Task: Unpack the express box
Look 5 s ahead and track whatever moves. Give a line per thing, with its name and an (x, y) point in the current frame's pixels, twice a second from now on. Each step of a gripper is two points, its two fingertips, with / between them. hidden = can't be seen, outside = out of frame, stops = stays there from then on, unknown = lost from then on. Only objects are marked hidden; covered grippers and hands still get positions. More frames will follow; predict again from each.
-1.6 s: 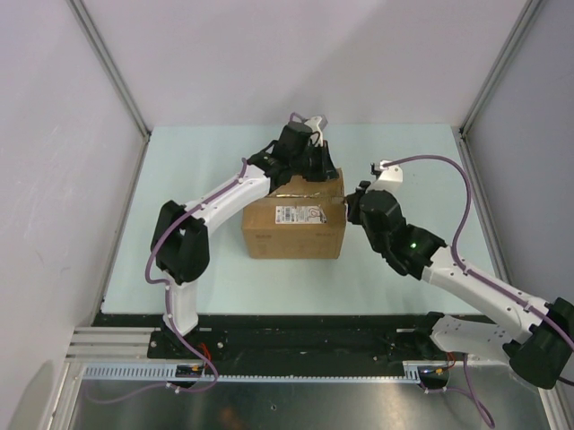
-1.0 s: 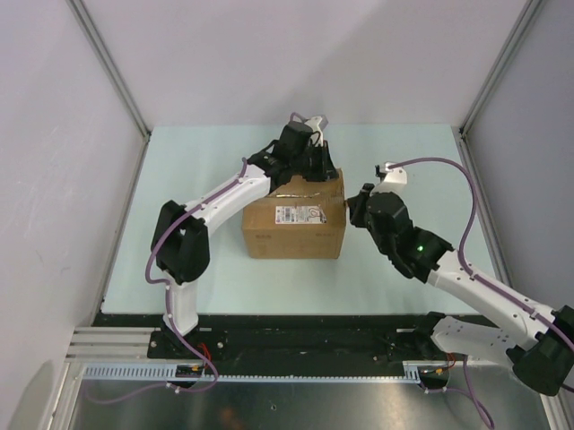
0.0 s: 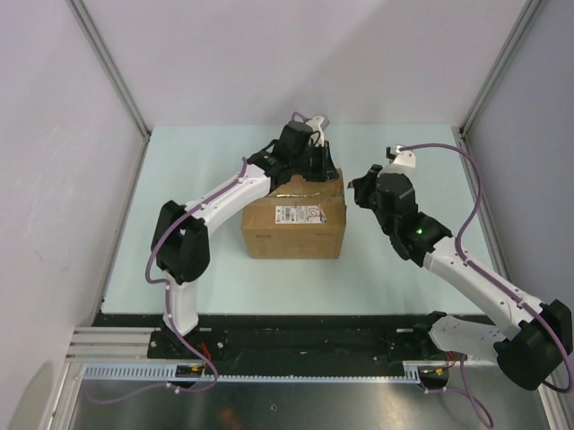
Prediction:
yellow utility knife: (362, 186) (360, 187) (358, 188) (356, 191) (358, 199) (359, 206) (357, 213) (364, 225) (360, 228) (343, 219) (326, 209)
robot's left gripper: (336, 176)/(337, 176) (336, 176)/(337, 176) (336, 176)/(337, 176) (336, 178)/(337, 178) (336, 180)/(337, 180) (337, 185)/(339, 185) (338, 186)/(339, 186) (338, 186)/(339, 186) (326, 173)/(335, 172) (240, 137)/(258, 131) (230, 194)/(230, 194)
robot's right gripper: (357, 181)/(360, 182) (353, 179)/(355, 179) (350, 181)/(352, 181) (349, 188)/(351, 188) (351, 197)/(353, 197) (350, 205)/(353, 205) (349, 212)/(351, 213) (354, 223)/(356, 223) (372, 214)/(374, 215) (357, 203)/(359, 203) (322, 204)/(324, 204)

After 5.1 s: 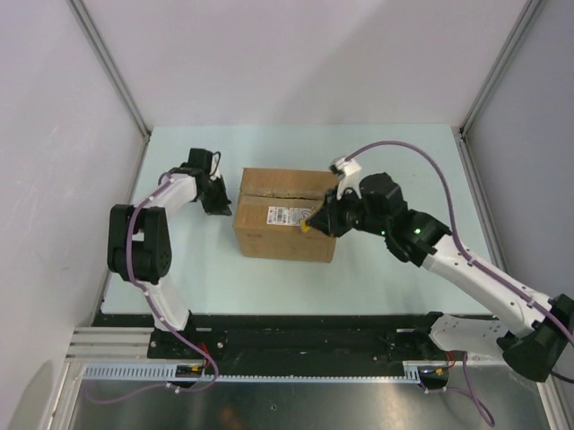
brown cardboard express box: (286, 214) (296, 216) (305, 217) (304, 214) (305, 208) (314, 208) (319, 210) (319, 210) (319, 209) (313, 203) (301, 199)
yellow utility knife: (318, 218) (327, 231) (337, 242) (346, 238) (352, 215) (376, 194) (405, 190) (424, 191) (426, 199) (423, 197) (414, 192)
robot's left gripper: (231, 213)/(231, 213) (247, 235)/(247, 235) (253, 231)/(253, 231) (249, 158)/(249, 158) (271, 187)/(271, 187) (279, 220)/(279, 220) (281, 129)/(291, 128) (370, 177)/(376, 181) (376, 182)/(383, 186) (350, 159)/(359, 161) (303, 105)/(327, 103)
robot's right gripper: (308, 221)/(310, 220) (313, 242)/(314, 241) (334, 244)/(336, 244) (345, 243)/(348, 242) (350, 217)/(352, 217) (373, 200)/(375, 200) (403, 187)/(405, 188) (427, 188)/(430, 189) (429, 199)/(432, 200) (425, 197)/(427, 198) (413, 190)/(416, 191)

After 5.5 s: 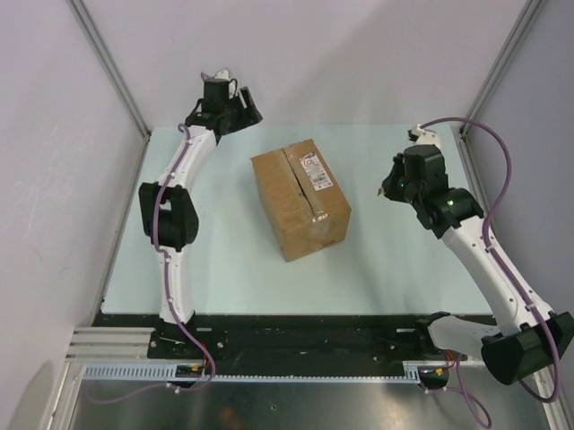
brown cardboard express box: (301, 199) (297, 198) (292, 200) (292, 205) (291, 211) (291, 208) (291, 208) (291, 208) (291, 208) (286, 205) (282, 203)
yellow utility knife: (391, 185) (357, 199) (355, 201) (360, 207) (357, 209) (356, 184) (373, 185) (390, 186) (374, 187) (360, 184) (356, 178)
robot's left gripper: (244, 124)/(262, 117) (257, 154)/(267, 151) (256, 174)/(265, 171) (252, 188)/(258, 186) (244, 204)/(248, 203) (231, 204)/(241, 201) (256, 142)/(275, 145) (343, 193)/(352, 199) (349, 179)/(354, 181) (340, 176)/(344, 177) (327, 164)/(341, 167)
robot's right gripper: (387, 183)/(389, 184) (343, 201)/(346, 201) (353, 193)/(356, 193) (357, 222)/(359, 222) (358, 211)/(360, 210) (356, 186)/(359, 186) (380, 160)/(382, 160) (391, 178)/(393, 179) (369, 182)/(371, 183) (359, 180)/(361, 181) (356, 174)/(358, 175)

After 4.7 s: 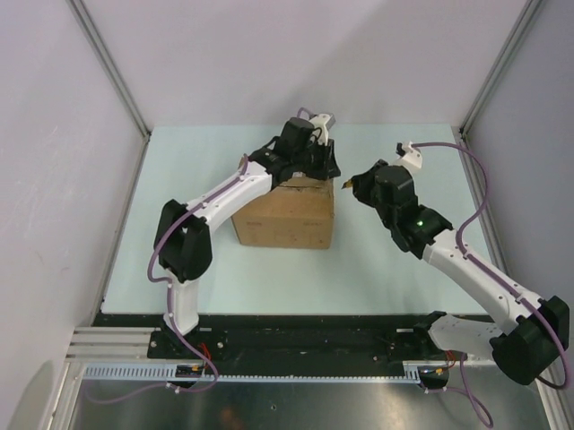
yellow utility knife: (359, 182) (354, 175) (349, 170) (346, 171) (344, 173) (342, 178) (343, 182) (344, 187) (343, 189) (344, 187) (344, 183)
robot's left gripper: (334, 171)/(339, 172) (325, 155)/(340, 158) (319, 163)/(326, 164) (318, 163)/(323, 164) (318, 163)/(322, 163) (318, 164)/(321, 164) (318, 165)/(320, 164) (317, 165)/(320, 164) (317, 164)/(320, 164) (306, 168)/(314, 168) (313, 186)/(319, 187)
robot's right gripper: (357, 178)/(359, 179) (353, 170)/(355, 171) (346, 165)/(348, 166) (342, 166)/(344, 167) (340, 168)/(342, 169) (338, 174)/(340, 174) (338, 179)/(341, 180) (339, 185)/(341, 185) (339, 187)/(341, 187) (339, 183)/(341, 184) (343, 178)/(345, 179)

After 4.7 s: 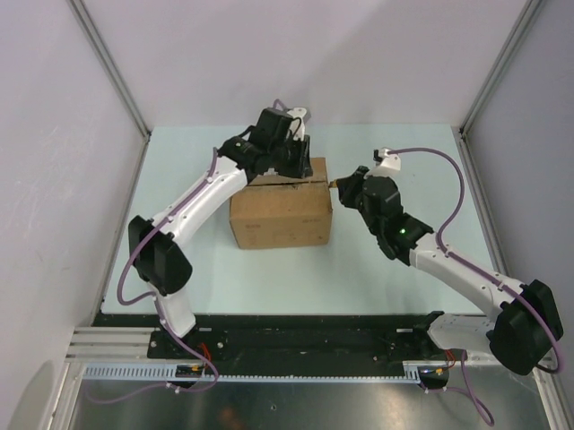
robot's left gripper: (307, 172)/(313, 173) (313, 191)/(317, 192) stops
robot's right gripper: (342, 180)/(344, 181) (345, 175)/(347, 176) (338, 174)/(340, 174) (338, 178)/(340, 178) (341, 185)/(343, 185) (341, 184)/(343, 184) (344, 182)/(347, 182) (341, 182)/(344, 183) (340, 180)/(342, 180) (340, 181)/(343, 182) (343, 193)/(346, 193)

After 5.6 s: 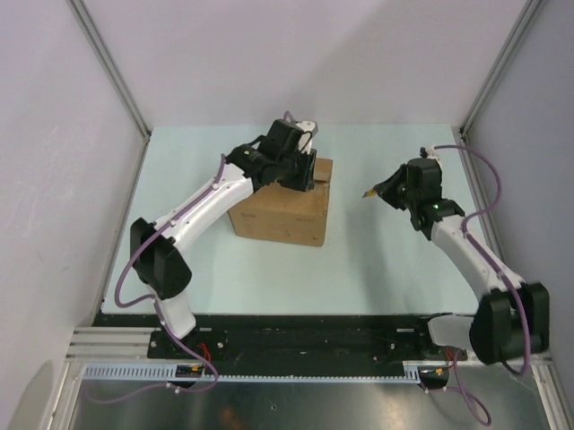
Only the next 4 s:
yellow utility knife: (381, 188) (365, 220) (370, 226) stops
robot's left gripper: (304, 183)/(313, 185) (286, 168)/(302, 171) (247, 167)/(267, 167) (209, 208)/(209, 208) (239, 223)/(242, 223) (229, 197)/(237, 194) (221, 186)/(236, 180) (232, 173)/(247, 168) (240, 187)/(246, 185)
robot's right gripper: (377, 189)/(378, 190) (356, 217)/(363, 224) (367, 207)/(381, 221) (336, 143)/(349, 148) (318, 156)/(323, 157) (313, 190)/(318, 190) (320, 177)/(346, 178) (273, 173)/(303, 164) (278, 192)/(304, 178)

